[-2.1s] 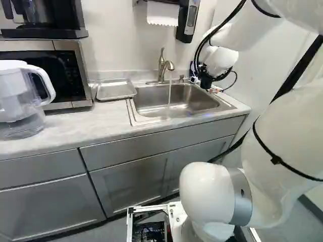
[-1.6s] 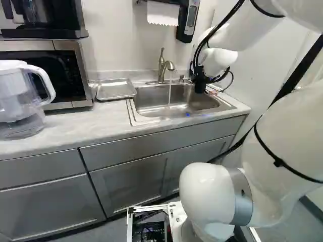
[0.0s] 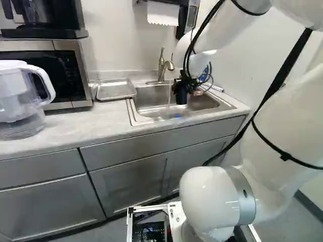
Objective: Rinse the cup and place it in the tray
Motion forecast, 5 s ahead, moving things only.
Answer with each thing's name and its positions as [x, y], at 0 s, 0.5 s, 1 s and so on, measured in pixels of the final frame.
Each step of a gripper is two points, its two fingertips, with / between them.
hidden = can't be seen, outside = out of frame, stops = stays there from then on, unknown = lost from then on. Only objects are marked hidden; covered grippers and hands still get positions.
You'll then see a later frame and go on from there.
dark plastic cup: [182, 91] [176, 91] [175, 91] [174, 91] [173, 90] [173, 90] stops
black two-finger gripper: [174, 91]/[189, 90] [169, 93]/[183, 90] stops

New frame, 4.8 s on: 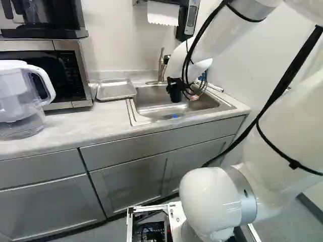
dark plastic cup: [175, 89] [175, 89] [175, 89] [173, 89] [167, 89] [159, 87] [155, 81] [154, 76] [153, 70] stops
black two-finger gripper: [168, 91]/[183, 89] [168, 91]/[183, 89] [168, 91]/[183, 89] [166, 91]/[181, 89] [160, 91]/[175, 89] [152, 90]/[167, 87] [148, 84]/[163, 81] [146, 77]/[161, 75] [145, 70]/[161, 69] stops

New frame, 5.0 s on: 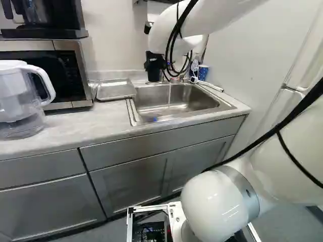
black two-finger gripper: [145, 68]/[162, 68] [145, 68]/[162, 68] [144, 67]/[160, 68] [142, 65]/[158, 70] [144, 64]/[157, 71] [145, 62]/[156, 73] [147, 61]/[155, 75] [149, 60]/[154, 76] [151, 60]/[152, 77] [153, 60]/[150, 77] [155, 61]/[149, 77]

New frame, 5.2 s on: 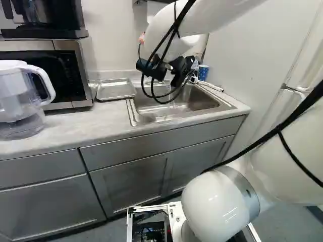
black two-finger gripper: [156, 62]/[149, 77] [155, 61]/[149, 77] [153, 60]/[151, 77] [150, 60]/[152, 77] [148, 60]/[154, 76] [145, 61]/[155, 74] [144, 62]/[157, 72] [143, 64]/[157, 71] [142, 65]/[157, 69] [142, 67]/[158, 68] [139, 67]/[155, 66]

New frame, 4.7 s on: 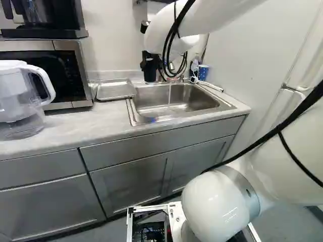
dark plastic cup: [150, 68] [145, 66] [136, 66] [128, 70] [123, 75] [124, 80] stops
black two-finger gripper: [142, 68]/[158, 67] [137, 66]/[153, 65] [128, 67]/[144, 65] [120, 72]/[137, 70] [114, 77]/[131, 74] [112, 81]/[134, 78] [110, 82]/[135, 78] [109, 77]/[134, 73] [108, 71]/[134, 67] [109, 64]/[134, 60] [114, 57]/[139, 54]

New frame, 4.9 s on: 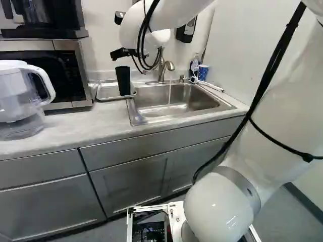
black two-finger gripper: [113, 58]/[137, 55] [122, 53]/[146, 49] [129, 47]/[153, 44] [132, 46]/[156, 44] [136, 43]/[159, 41] [141, 43]/[164, 41] [145, 43]/[168, 40] [148, 42]/[170, 40] [147, 44]/[169, 42] [144, 46]/[167, 43] [143, 46]/[166, 44]

